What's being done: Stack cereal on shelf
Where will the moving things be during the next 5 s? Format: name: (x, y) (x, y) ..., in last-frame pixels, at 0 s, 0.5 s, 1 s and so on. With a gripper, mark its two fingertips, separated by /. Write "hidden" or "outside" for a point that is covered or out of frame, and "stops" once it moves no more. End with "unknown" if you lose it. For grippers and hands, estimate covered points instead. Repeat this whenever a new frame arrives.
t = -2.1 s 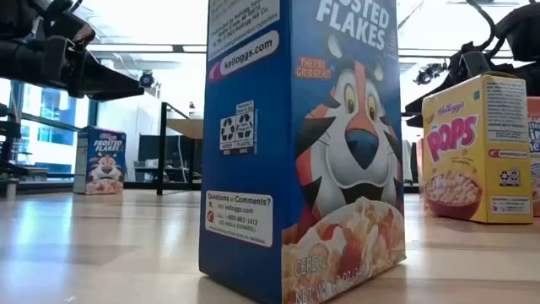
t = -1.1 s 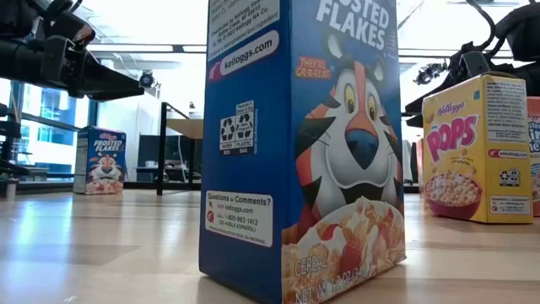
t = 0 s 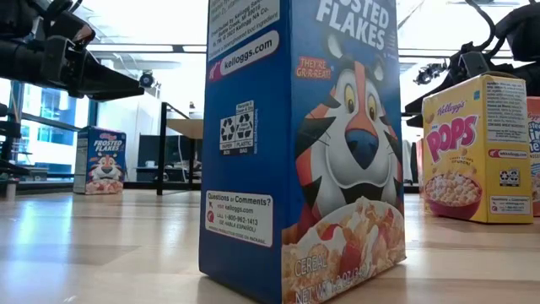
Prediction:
orange cereal box: (525, 157) (525, 157) (525, 157) (525, 157) (525, 157) (525, 157) (525, 157) (525, 157) (525, 157) (505, 124) (484, 92)
robot's right gripper: (404, 111)/(405, 124) (404, 110)/(405, 124) (405, 110)/(405, 124) (403, 90)/(403, 109) (421, 58)/(420, 83) (492, 41)/(473, 73) (519, 79)/(490, 97) (525, 106)/(493, 116) (537, 126)/(507, 130) (529, 127)/(512, 130) (489, 69)/(481, 76)

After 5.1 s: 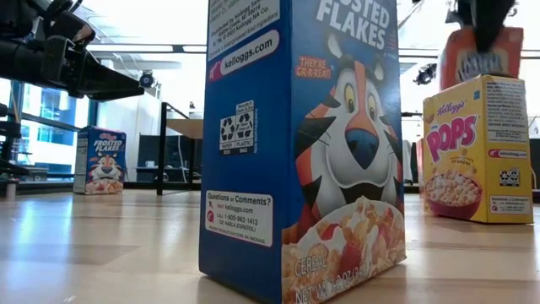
robot's right gripper: (479, 53)/(473, 60) (407, 34)/(405, 39) (357, 43)/(357, 43) (328, 53)/(328, 49) (334, 82)/(334, 79) (341, 86)/(341, 84) (341, 86)/(341, 85) (343, 87)/(343, 85) (339, 86)/(339, 84) stops

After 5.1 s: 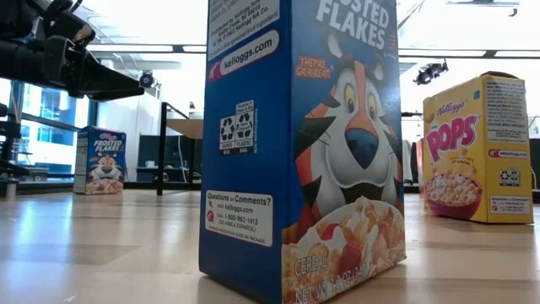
robot's right gripper: (338, 86)/(338, 82) (337, 67)/(339, 65) (356, 50)/(357, 54) (359, 79)/(363, 82) (349, 106)/(356, 106) (343, 100)/(353, 101) (339, 100)/(350, 102) (333, 102)/(344, 105) (338, 89)/(350, 93) (320, 96)/(331, 103) (319, 105)/(332, 111)

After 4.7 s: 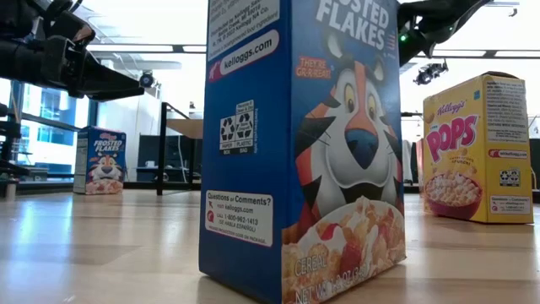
robot's right gripper: (319, 106)/(331, 113) (320, 105)/(333, 111) (320, 106)/(334, 113) (312, 105)/(326, 113) (310, 103)/(324, 112) (308, 98)/(321, 107) (304, 71)/(313, 85) (324, 41)/(329, 56) (352, 36)/(353, 51) (377, 24)/(375, 40) (384, 30)/(381, 47)

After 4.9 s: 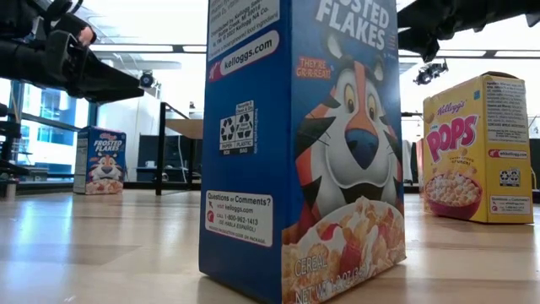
robot's left gripper: (144, 92)/(140, 85) (144, 88)/(137, 80) (144, 90)/(142, 82) (140, 67)/(142, 55) (135, 60)/(143, 53) (111, 61)/(127, 53) (127, 56)/(132, 38) (116, 41)/(129, 31) (100, 77)/(120, 74) (95, 106)/(117, 104) (91, 116)/(114, 115)
robot's right gripper: (383, 26)/(380, 43) (381, 26)/(380, 44) (379, 29)/(380, 47) (379, 30)/(380, 47) (380, 34)/(380, 50) (380, 36)/(381, 52) (380, 36)/(381, 52) (381, 41)/(381, 56) (381, 41)/(381, 56) (375, 53)/(377, 67) (374, 55)/(375, 69)

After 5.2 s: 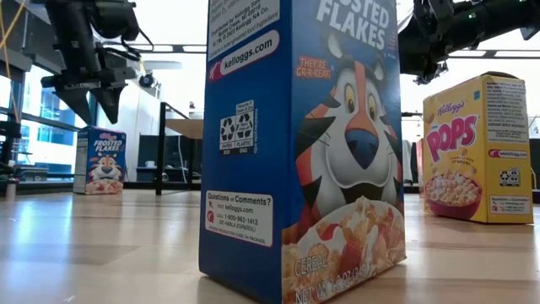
blue Frosted Flakes box: (100, 160) (100, 160) (100, 160) (101, 158) (105, 145) (111, 126) (130, 100) (160, 66) (186, 44) hidden hidden
robot's left gripper: (91, 122)/(114, 122) (91, 134)/(113, 137) (93, 137)/(110, 141) (96, 137)/(108, 139) (97, 125)/(108, 126) (95, 106)/(106, 106) (117, 84)/(128, 82) (147, 46)/(156, 43) (172, 23)/(181, 20) (200, 18)/(208, 15) (232, 32)/(237, 31)
robot's right gripper: (374, 55)/(375, 69) (375, 58)/(376, 71) (375, 58)/(376, 72) (375, 58)/(376, 72) (375, 59)/(376, 72) (375, 59)/(376, 72) (375, 59)/(377, 72) (375, 59)/(377, 72) (374, 66)/(376, 79) stops

